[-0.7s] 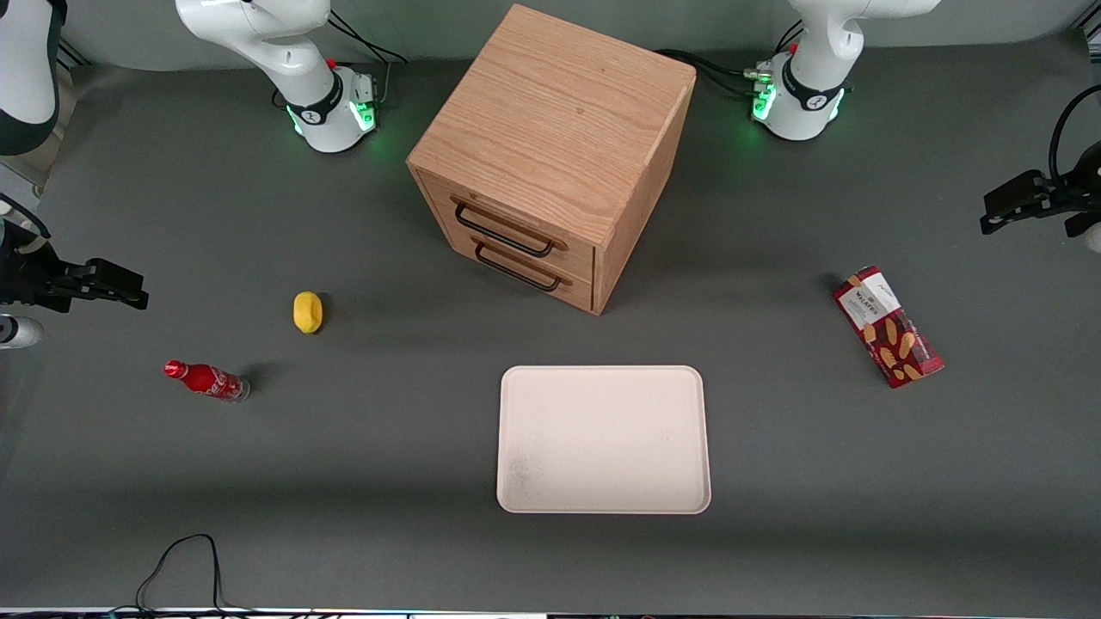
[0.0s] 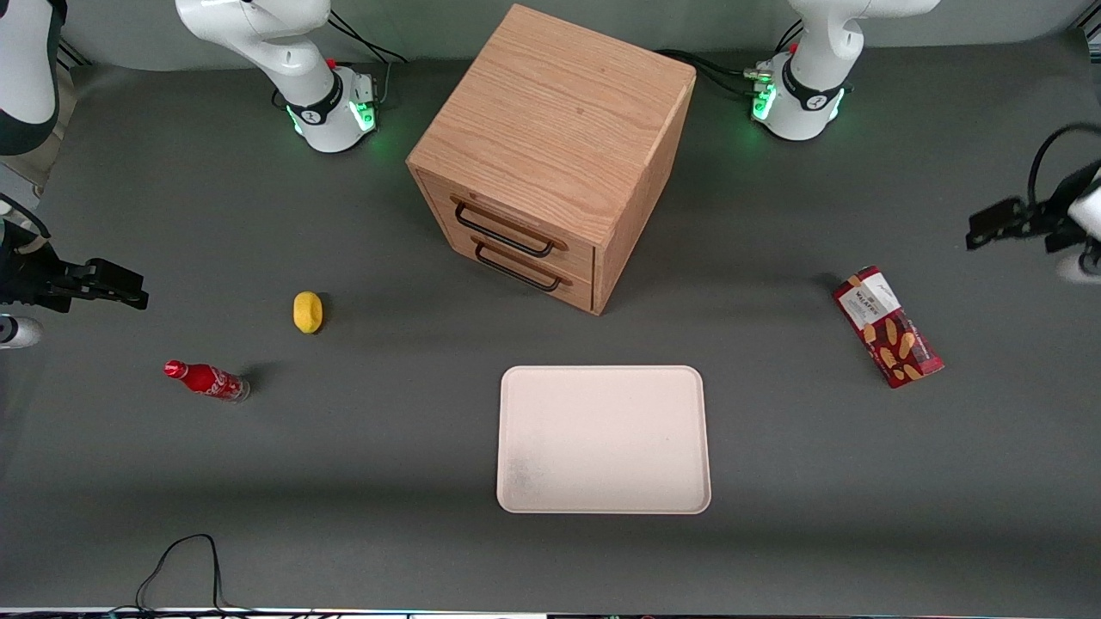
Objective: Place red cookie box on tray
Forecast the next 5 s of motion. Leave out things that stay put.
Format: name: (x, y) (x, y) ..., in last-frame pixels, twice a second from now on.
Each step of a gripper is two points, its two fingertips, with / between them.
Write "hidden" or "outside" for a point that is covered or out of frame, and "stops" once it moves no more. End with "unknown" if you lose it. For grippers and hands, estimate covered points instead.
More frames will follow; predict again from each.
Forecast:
red cookie box: (889, 327) (889, 327) (889, 327) (887, 329) (880, 335) (872, 340) (776, 373) (714, 406) (694, 422) (685, 428) (683, 430)
right gripper: (967, 244)/(970, 220) (930, 281)/(946, 258) (894, 318)/(921, 297) (870, 342)/(904, 323) (868, 343)/(900, 325) (865, 344)/(896, 328) (758, 368)/(793, 362) (691, 399)/(729, 399) (672, 416)/(710, 416) (664, 421)/(703, 421) (661, 425)/(703, 424)

